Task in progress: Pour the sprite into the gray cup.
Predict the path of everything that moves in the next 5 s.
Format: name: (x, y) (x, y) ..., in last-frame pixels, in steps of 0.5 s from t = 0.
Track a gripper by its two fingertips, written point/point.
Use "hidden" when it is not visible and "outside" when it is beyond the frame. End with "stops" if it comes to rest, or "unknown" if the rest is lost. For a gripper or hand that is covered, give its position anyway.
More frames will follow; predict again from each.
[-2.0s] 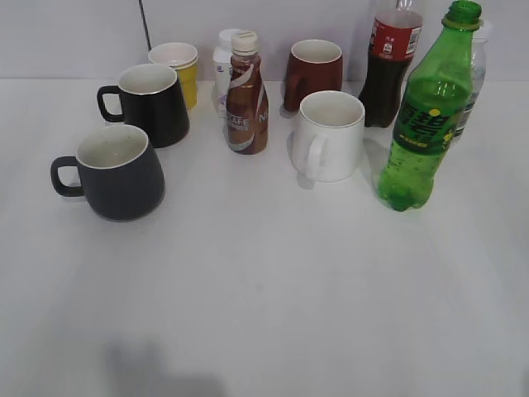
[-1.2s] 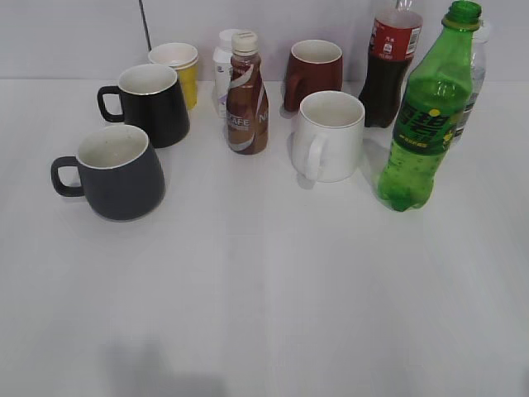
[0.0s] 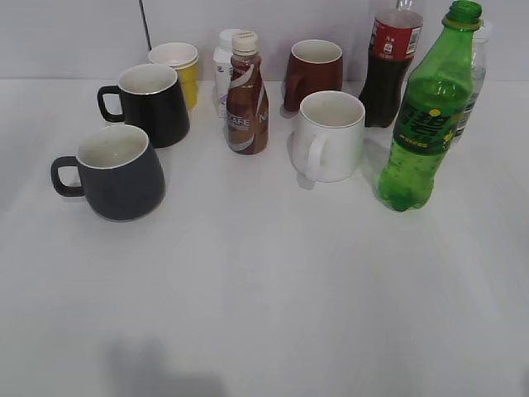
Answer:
gray mug: (115, 172) (115, 172) (115, 172) (111, 170) (108, 169) (104, 167) (103, 161) (105, 164) (102, 158) (112, 159) (166, 190)
green Sprite bottle: (429, 112) (429, 112) (429, 112) (429, 112) (429, 112) (429, 112) (429, 112) (429, 112) (430, 112) (427, 110) (402, 103)
robot's left gripper: outside outside/(9, 158) (40, 182)/(64, 191) (47, 166)/(69, 173) (68, 163)/(72, 164) (62, 145)/(66, 146) (61, 138)/(65, 140) (63, 139)/(67, 141) (61, 133)/(65, 135) (68, 123)/(72, 126) (131, 145)/(135, 148)
robot's right gripper: outside outside outside outside outside outside outside (503, 180)/outside (424, 171)/(473, 160) (396, 136)/(446, 129) (379, 131)/(405, 118)

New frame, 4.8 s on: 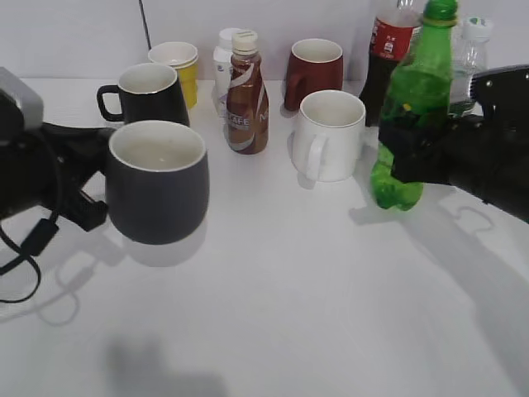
gray mug: (151, 181) (197, 208) (207, 212) (214, 207) (224, 218) (227, 221) (227, 223) (227, 223) (226, 226) (226, 227) (198, 204)
green Sprite bottle: (414, 108) (377, 91) (348, 91) (348, 91) (350, 94) (348, 88) (345, 82) (340, 78) (340, 77) (344, 78) (378, 80)
robot's left gripper: (114, 139)/(118, 142) (162, 159)/(166, 162) (173, 162)/(176, 165) (177, 155)/(181, 158) (191, 166)/(195, 170) (191, 166)/(195, 170) (192, 167)/(195, 171) (191, 168)/(195, 172) (191, 170)/(194, 174) (191, 171)/(194, 175) (134, 121)/(138, 123)
robot's right gripper: (386, 133)/(412, 125) (361, 125)/(384, 97) (345, 110)/(355, 71) (347, 108)/(353, 69) (349, 108)/(351, 69) (349, 90)/(348, 51) (350, 87)/(347, 48) (348, 80)/(345, 40) (348, 78)/(348, 38) (339, 99)/(349, 60) (342, 80)/(370, 62)

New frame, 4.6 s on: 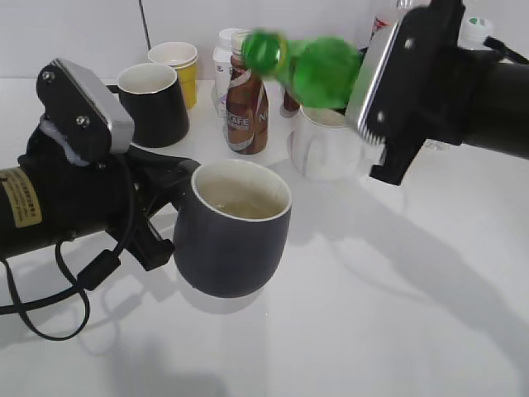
gray mug: (226, 227) (194, 201) (161, 176) (148, 167) (147, 169) stops
green Sprite bottle: (345, 79) (383, 81) (421, 83) (438, 85) (440, 89) (443, 92) (439, 101) (434, 111) (429, 121) stops
robot's left gripper: (191, 171)/(194, 175) (121, 112)/(125, 114) (95, 125)/(99, 127) (100, 154)/(105, 155) (87, 171)/(104, 177) (71, 171)/(90, 177) (57, 150)/(77, 156) (57, 148)/(77, 155) (42, 126)/(64, 132) outside/(9, 94) outside
robot's right gripper: (336, 101)/(350, 62) (354, 75)/(383, 60) (407, 111)/(436, 101) (404, 102)/(434, 92) (405, 101)/(435, 92) (417, 107)/(447, 104) (411, 143)/(440, 139) (397, 144)/(439, 135) (395, 136)/(444, 124) (431, 42)/(490, 27) outside

